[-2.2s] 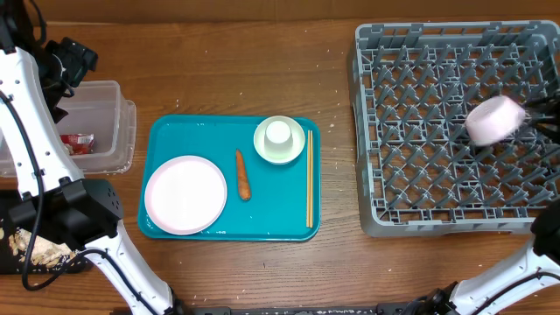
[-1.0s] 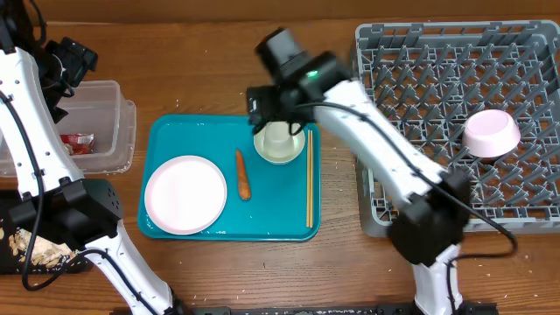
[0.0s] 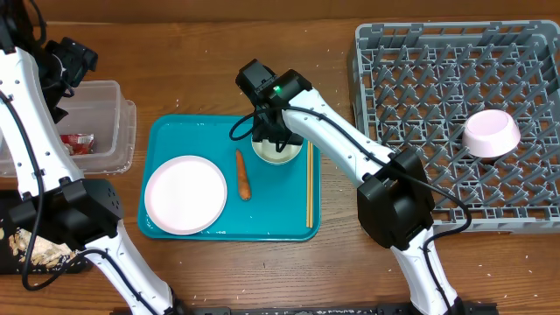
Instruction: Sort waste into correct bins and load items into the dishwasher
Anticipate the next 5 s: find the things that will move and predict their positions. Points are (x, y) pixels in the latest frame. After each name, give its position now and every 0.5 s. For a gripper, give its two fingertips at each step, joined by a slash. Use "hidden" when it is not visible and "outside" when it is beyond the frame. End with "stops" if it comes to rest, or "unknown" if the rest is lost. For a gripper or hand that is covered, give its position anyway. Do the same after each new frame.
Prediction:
white cup: (277, 137) (427, 125) (524, 127) (538, 151) (553, 175) (556, 180) (556, 180) (544, 151) (502, 145) (470, 155) (465, 157)
robot's right gripper: (267, 136)/(291, 138) (388, 61)/(417, 75) (539, 116)/outside (527, 138)/(555, 173) (545, 130)/outside (545, 138)/outside (557, 154)/outside outside (476, 127)/(478, 129) (484, 125)/(490, 135) (448, 139)/(477, 159)

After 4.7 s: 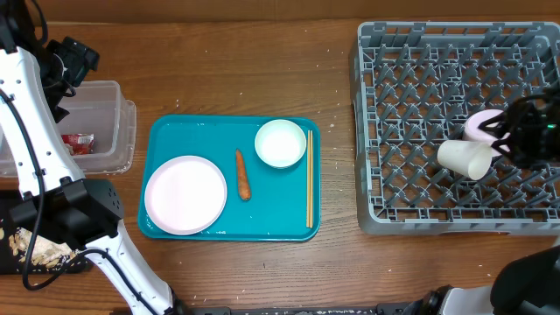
white cup: (465, 158) (465, 157) (472, 161) (487, 148) (505, 133) (522, 141) (535, 161) (531, 164) (528, 167) (530, 178) (531, 188)
robot's right gripper: (476, 128)/(489, 144) (458, 142)/(488, 163) (457, 147)/(472, 156) (475, 132)/(475, 132) (516, 102)/(516, 102) (518, 128)/(518, 129) (558, 152)/(555, 157) (552, 154)/(552, 154) (549, 158)/(548, 159) (557, 178)/(555, 184) outside

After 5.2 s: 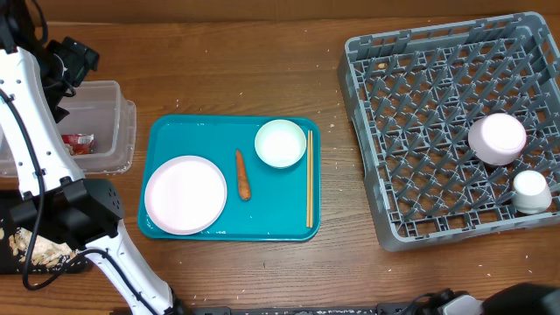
robot's right gripper: outside (534, 164)/(534, 164) (544, 180)/(544, 180) (536, 179)/(537, 180) (536, 183)/(536, 184) (554, 195)/(554, 195) (550, 173)/(550, 173) (349, 110)/(383, 118) (246, 147)/(283, 138) (254, 160)/(280, 152) (260, 167)/(274, 162)

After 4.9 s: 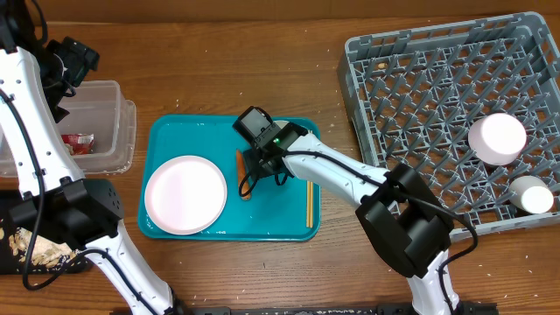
white bowl: (280, 144) (284, 146) (338, 104) (410, 79) (472, 61) (463, 60) (474, 72) (481, 90) stops
robot's right gripper: (255, 167)/(273, 160) (265, 156)/(265, 156) (309, 98)/(309, 98) (462, 48)/(462, 48) (473, 46)/(473, 46) (465, 48)/(465, 49) (488, 56)/(488, 59) (526, 43)/(533, 75) (542, 15)/outside (337, 70)/(382, 80) (273, 148)/(307, 151)

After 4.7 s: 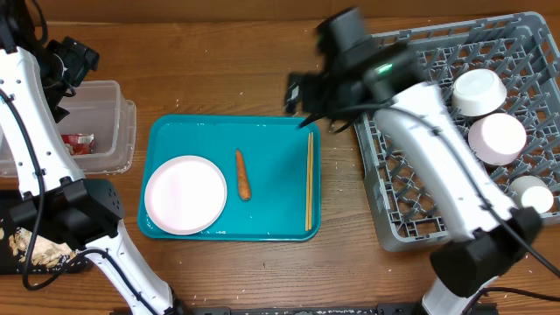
wooden chopstick: (308, 182) (308, 182) (308, 182) (308, 182) (308, 182) (305, 181) (299, 181) (298, 180) (297, 180) (296, 176) (330, 141)
robot's right gripper: (285, 107)/(329, 112) (283, 171)/(314, 173) (281, 173)/(308, 173) (282, 177)/(308, 176) (280, 180)/(306, 178) (283, 180)/(310, 178) (280, 173)/(309, 171) (281, 173)/(304, 171) (284, 177)/(303, 174) (299, 177)/(299, 177) (320, 116)/(320, 116)

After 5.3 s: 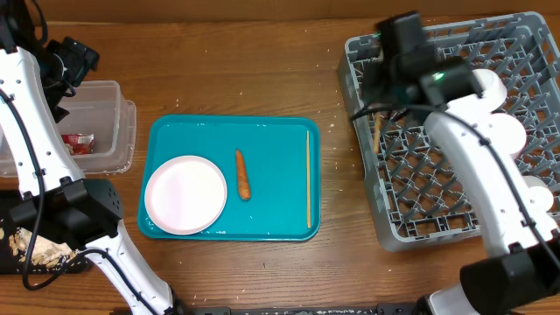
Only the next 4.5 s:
white cup: (531, 194) hidden (531, 194) (531, 194) (531, 194) (529, 195) (527, 196) (519, 204) stops
wooden chopstick: (381, 98) (388, 86) (376, 106) hidden hidden hidden hidden hidden hidden hidden
robot's right gripper: (382, 82)/(382, 82) (386, 82)/(386, 82) (370, 97)/(386, 96) (364, 124)/(394, 126) (355, 146)/(385, 148) (361, 149)/(374, 152) (357, 142)/(370, 147) (354, 138)/(366, 144) (348, 147)/(371, 159) (284, 129)/(321, 130)

